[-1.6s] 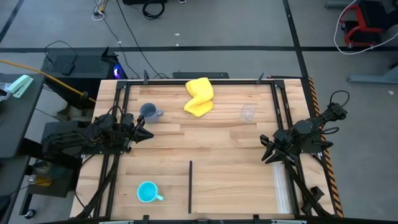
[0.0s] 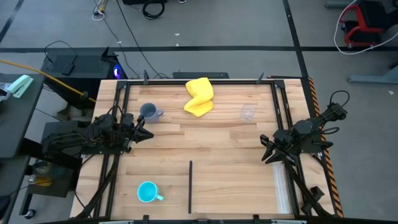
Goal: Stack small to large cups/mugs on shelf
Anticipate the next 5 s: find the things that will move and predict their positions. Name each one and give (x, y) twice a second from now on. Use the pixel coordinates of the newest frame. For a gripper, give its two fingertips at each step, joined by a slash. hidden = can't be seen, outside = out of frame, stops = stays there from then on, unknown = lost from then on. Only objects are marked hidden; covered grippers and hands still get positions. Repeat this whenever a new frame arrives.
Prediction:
robot's left gripper: (154, 136)/(153, 137) (154, 136)/(153, 137) (153, 135)/(153, 136) (153, 135)/(153, 136) (152, 130)/(152, 131) (138, 98)/(139, 99) (134, 95)/(135, 96) (135, 98)/(137, 99) (136, 97)/(141, 99) (139, 104)/(144, 106) (142, 105)/(146, 107)
robot's right gripper: (266, 163)/(262, 161) (266, 163)/(262, 160) (274, 149)/(270, 145) (274, 148)/(271, 145) (263, 129)/(261, 125) (261, 126)/(260, 122) (258, 120)/(258, 117) (254, 124)/(254, 121) (253, 126)/(253, 123) stops

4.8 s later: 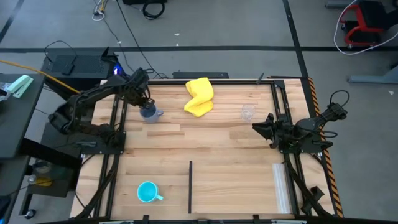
grey-blue mug: (150, 113) (153, 114) (155, 116) (157, 129) (159, 130) (160, 130) (160, 130) (160, 130) (162, 131) stops
robot's left gripper: (141, 105)/(145, 107) (144, 105)/(145, 105) (151, 109)/(151, 110) (159, 119)/(159, 120) (161, 120)/(161, 120) (164, 119)/(163, 122) (148, 109)/(152, 113) (150, 116)/(153, 117) (149, 122)/(152, 124) (153, 122)/(156, 124) (154, 124)/(157, 125)
robot's right gripper: (253, 127)/(252, 125) (252, 128)/(252, 126) (252, 128)/(252, 126) (252, 128)/(252, 126) (252, 129)/(251, 126) (251, 130)/(251, 127) (251, 132)/(251, 129) (251, 135)/(251, 132) stops

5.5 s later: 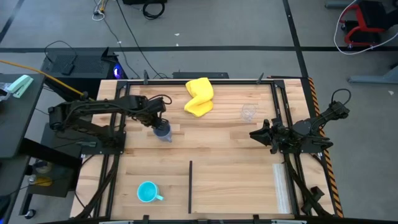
grey-blue mug: (163, 132) (167, 131) (172, 130) (183, 139) (194, 155) (199, 170) (201, 176) (203, 182) stops
robot's left gripper: (155, 125)/(158, 126) (159, 125)/(159, 125) (167, 122)/(167, 123) (176, 127)/(176, 127) (192, 142)/(192, 143) (196, 157)/(196, 158) (202, 165)/(202, 166) (202, 168)/(202, 169) (202, 167)/(202, 168) (204, 168)/(204, 170) (206, 167)/(206, 171)

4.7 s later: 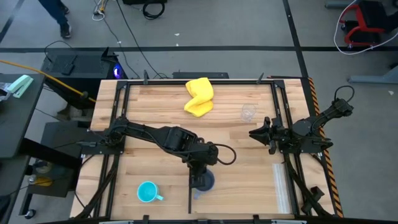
robot's left gripper: (205, 168)/(205, 171) (202, 156)/(202, 162) (180, 139)/(181, 143) (170, 157)/(171, 160) (187, 162)/(187, 164) (190, 170)/(190, 172) (192, 176)/(192, 177) (193, 179)/(193, 180) (195, 182)/(195, 183) stops
robot's right gripper: (249, 135)/(249, 132) (250, 134)/(250, 131) (247, 137)/(246, 133) (227, 154)/(227, 150) (226, 174)/(227, 170) (222, 182)/(222, 177) (218, 187)/(218, 183) (217, 185)/(217, 181) (218, 182)/(218, 178) stops

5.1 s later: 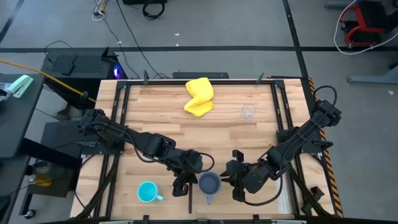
robot's left gripper: (197, 182)/(197, 182) (194, 178)/(194, 179) (161, 158)/(161, 159) (146, 159)/(147, 159) (136, 153)/(136, 153) (141, 175)/(142, 176) (137, 182)/(141, 184) (137, 183)/(140, 184) (138, 184)/(142, 186) (141, 187)/(145, 189) (145, 188)/(149, 190)
robot's right gripper: (220, 180)/(220, 176) (222, 179)/(222, 175) (226, 176)/(226, 172) (240, 163)/(241, 159) (241, 141)/(242, 138) (248, 131)/(249, 128) (247, 136)/(249, 132) stops

